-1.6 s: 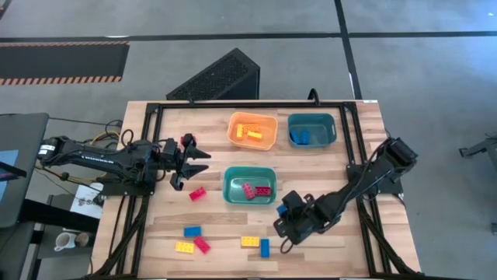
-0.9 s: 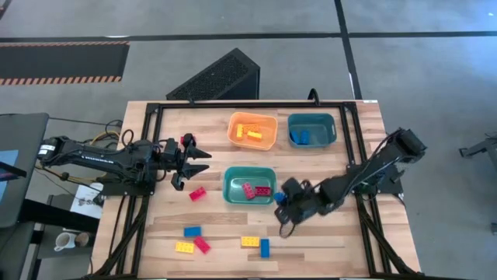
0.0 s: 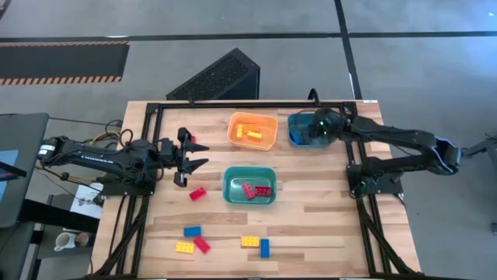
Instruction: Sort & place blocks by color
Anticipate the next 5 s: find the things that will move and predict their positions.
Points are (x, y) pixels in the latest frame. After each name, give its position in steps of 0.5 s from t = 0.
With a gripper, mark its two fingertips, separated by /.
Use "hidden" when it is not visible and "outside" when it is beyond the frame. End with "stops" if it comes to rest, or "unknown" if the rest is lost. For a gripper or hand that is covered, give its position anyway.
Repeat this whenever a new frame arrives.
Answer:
red block: (197, 194) (197, 194) (197, 194) (197, 194) (197, 194) (197, 194) (202, 192) (203, 190) (203, 187) (208, 186) (218, 188)
robot's left gripper: (209, 149)/(209, 158) (210, 152)/(209, 162) (212, 157)/(211, 166) (205, 167)/(206, 175) (195, 180)/(198, 192) (193, 183)/(197, 197) (193, 185)/(197, 197) (196, 183)/(198, 193) (203, 187)/(204, 195) (208, 177)/(209, 179) (230, 178)/(230, 181)
robot's right gripper: (306, 130)/(314, 128) (299, 135)/(312, 130) (283, 153)/(294, 143) (271, 177)/(279, 162) stops

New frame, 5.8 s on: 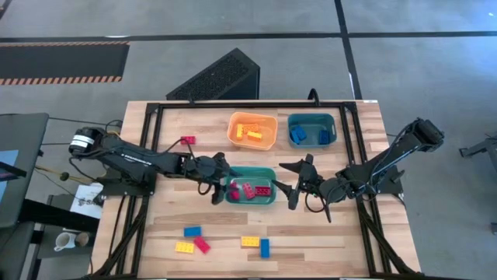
yellow block: (250, 242) (250, 242) (250, 242) (250, 242) (250, 242) (250, 242) hidden hidden hidden (232, 222) (241, 154)
robot's left gripper: (238, 176)/(238, 189) (233, 163)/(232, 175) (222, 167)/(221, 177) (221, 171)/(219, 182) (220, 165)/(219, 176) (214, 158)/(214, 170) (214, 161)/(214, 172) (214, 165)/(212, 176) (212, 171)/(209, 182) (209, 168)/(206, 180) (207, 170)/(203, 181)
robot's right gripper: (272, 181)/(279, 165) (273, 185)/(279, 169) (271, 183)/(278, 168) (270, 182)/(278, 167) (268, 185)/(274, 169) (249, 220)/(251, 201) (243, 240)/(244, 222) (245, 251)/(247, 234) (246, 246)/(247, 236) (228, 228)/(228, 220) (232, 160)/(235, 154)

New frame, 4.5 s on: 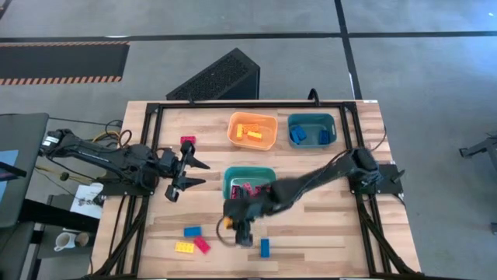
yellow block: (232, 222) (241, 154) (249, 132) hidden (263, 135) stops
robot's left gripper: (209, 168)/(206, 180) (207, 170)/(203, 181) (207, 172)/(204, 184) (208, 172)/(205, 183) (213, 172)/(211, 183) (216, 169)/(215, 180) (212, 151)/(216, 160) (202, 134)/(207, 142) (202, 129)/(207, 141) (190, 130)/(195, 142) (185, 130)/(187, 142)
robot's right gripper: (228, 228)/(228, 220) (232, 160)/(235, 154) (242, 135)/(247, 130) (244, 132)/(251, 125) (237, 152)/(242, 143) (251, 156)/(256, 148) (261, 164)/(264, 156) stops

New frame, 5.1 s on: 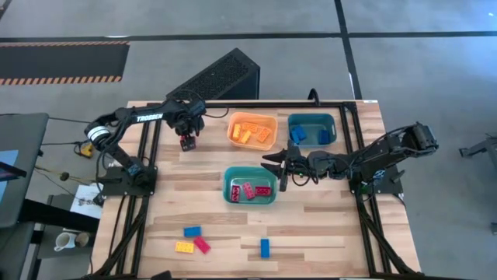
red block: (188, 140) (188, 141) (202, 154) (216, 167) (230, 179) (239, 187) (249, 181) stops
robot's left gripper: (185, 131)/(188, 143) (186, 135)/(190, 145) (191, 138)/(193, 142) (215, 145)/(216, 149) (233, 180)/(233, 185) (240, 183)/(240, 193) (241, 172)/(240, 184) (234, 168)/(233, 178) (230, 169)/(229, 178) (230, 172)/(228, 182) (229, 175)/(227, 184)
robot's right gripper: (260, 164)/(262, 157) (260, 164)/(262, 157) (260, 164)/(262, 157) (260, 163)/(262, 156) (260, 162)/(262, 155) (260, 159)/(262, 152) (260, 159)/(262, 152) (258, 172)/(260, 166) (263, 190)/(265, 184) (255, 211)/(261, 201) (257, 242)/(265, 234)

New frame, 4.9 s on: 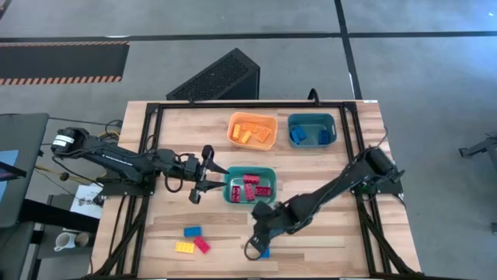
blue block: (265, 248) (265, 248) (266, 248) (269, 249) (273, 250) (280, 250) hidden hidden (305, 137) stops
robot's right gripper: (255, 236)/(263, 227) (262, 251)/(271, 244) (259, 246)/(269, 240) (266, 243)/(276, 237) (270, 244)/(279, 238) (275, 243)/(281, 239) (283, 212)/(288, 206) (286, 158)/(292, 153) (310, 125)/(318, 123) (309, 124)/(320, 122) (290, 147)/(298, 141)

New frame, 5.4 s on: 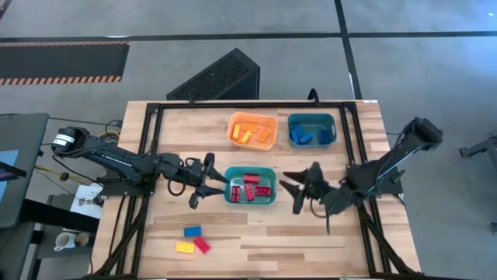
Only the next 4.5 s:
blue block: (193, 232) (193, 232) (193, 232) (193, 232) (193, 232) (193, 232) (204, 218) (221, 207) (232, 192) (232, 191)
robot's left gripper: (229, 183)/(227, 192) (227, 185)/(226, 193) (202, 206)/(200, 213) (191, 221)/(189, 229) (197, 221)/(194, 237) (192, 223)/(190, 239) (194, 218)/(194, 224) (223, 204)/(223, 210) (235, 190)/(233, 196) (236, 187)/(234, 193)
robot's right gripper: (279, 179)/(284, 171) (267, 193)/(268, 189) (263, 199)/(264, 195) (262, 197)/(263, 194) (262, 196)/(263, 193) (262, 196)/(263, 192) (263, 194)/(263, 191) (262, 192)/(263, 189) (256, 187)/(262, 174) (231, 193)/(237, 172)

